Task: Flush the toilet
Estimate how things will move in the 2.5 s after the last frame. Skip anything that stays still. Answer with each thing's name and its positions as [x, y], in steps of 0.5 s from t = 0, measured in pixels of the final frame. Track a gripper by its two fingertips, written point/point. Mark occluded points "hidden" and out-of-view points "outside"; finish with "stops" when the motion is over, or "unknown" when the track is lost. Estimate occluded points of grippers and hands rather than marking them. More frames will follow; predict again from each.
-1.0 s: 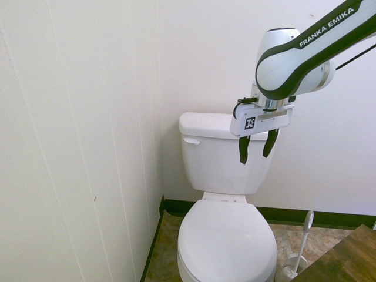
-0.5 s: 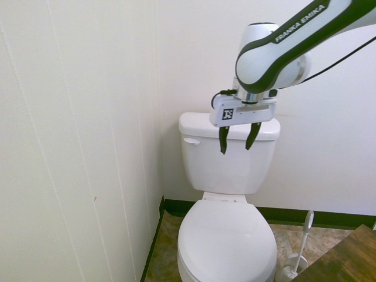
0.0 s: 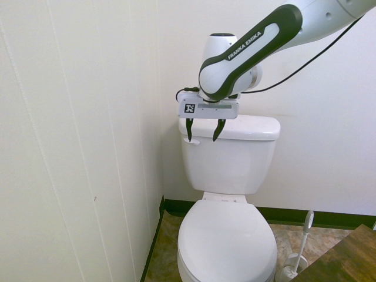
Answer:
robot gripper: [190, 142]/[214, 141] [182, 134]/[203, 135] [184, 133]/[196, 134] [188, 136]/[194, 136] [189, 140]/[192, 140] [190, 143]/[192, 143]

